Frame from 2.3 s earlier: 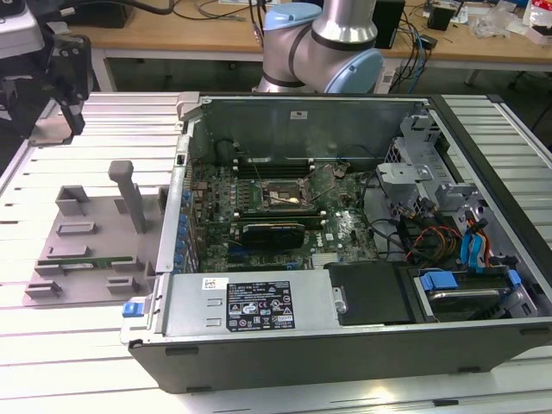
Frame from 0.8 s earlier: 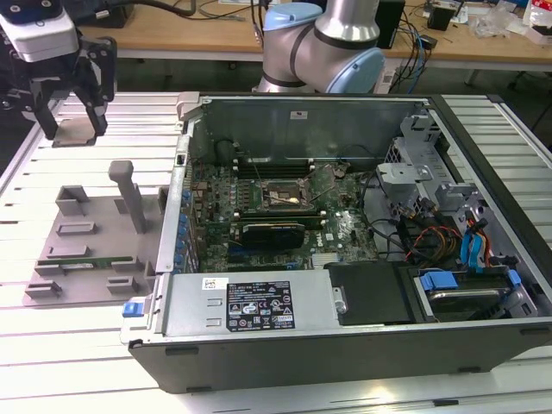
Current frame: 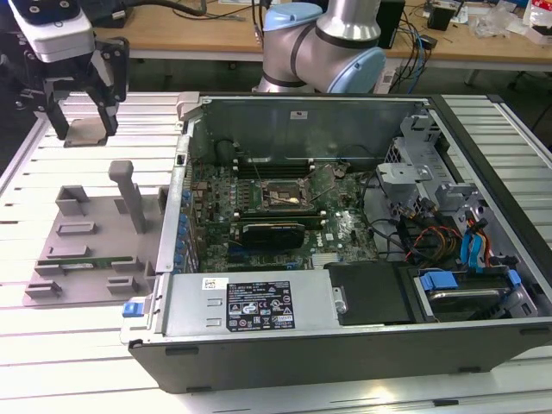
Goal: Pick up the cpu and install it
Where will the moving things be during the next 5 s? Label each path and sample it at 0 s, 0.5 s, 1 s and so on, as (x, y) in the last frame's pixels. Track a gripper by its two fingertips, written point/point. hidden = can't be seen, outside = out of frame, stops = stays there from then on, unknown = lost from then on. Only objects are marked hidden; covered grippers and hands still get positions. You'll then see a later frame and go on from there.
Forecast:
square silver CPU: (85, 132) (99, 133) (109, 133) (118, 134) (128, 134) (137, 135) (146, 135) (151, 136) (159, 137) (168, 137) (177, 138)
gripper: (116, 137)/(76, 140) (127, 137)/(87, 140) (137, 137)/(98, 140) (144, 138)/(105, 141) (155, 139)/(116, 142) (161, 139)/(123, 142) (171, 140)/(133, 143) (176, 140)/(138, 143) (183, 141)/(145, 144) (193, 141)/(156, 144) (202, 142)/(165, 145)

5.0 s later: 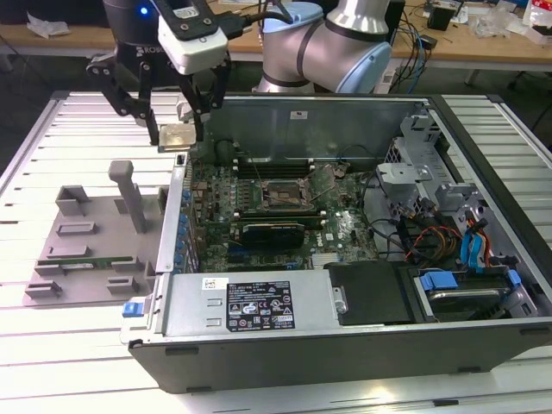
square silver CPU: (177, 138) (189, 138) (201, 139) (211, 140) (224, 140) (238, 141) (251, 142) (264, 142) (277, 143) (291, 143) (303, 143)
gripper: (202, 142)/(165, 145) (211, 142)/(175, 145) (220, 142)/(184, 145) (231, 143)/(195, 146) (241, 144)/(206, 147) (254, 145)/(219, 147) (269, 145)/(234, 148) (278, 146)/(244, 148) (291, 146)/(258, 149) (304, 146)/(271, 149) (320, 147)/(287, 150)

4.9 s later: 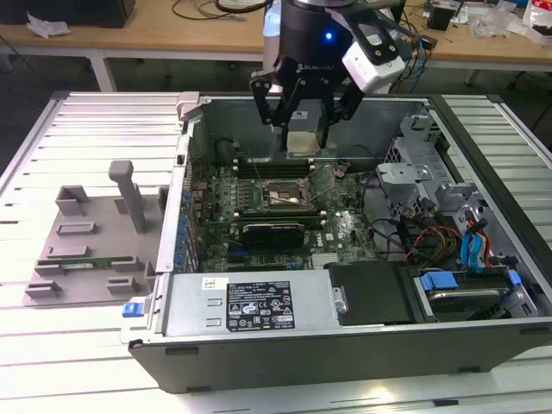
square silver CPU: (302, 143) (307, 143) (311, 144) (316, 144) (319, 145) (317, 148) (314, 151) (312, 155) (311, 158) (310, 162) (310, 165)
gripper: (317, 147)/(284, 149) (327, 148)/(295, 150) (335, 150)/(303, 153) (335, 150)/(304, 152) (331, 147)/(301, 149) (326, 151)/(297, 153) (325, 155)/(296, 157) (324, 158)/(295, 160) (324, 161)/(295, 163) (323, 165)/(294, 167) (322, 167)/(294, 169)

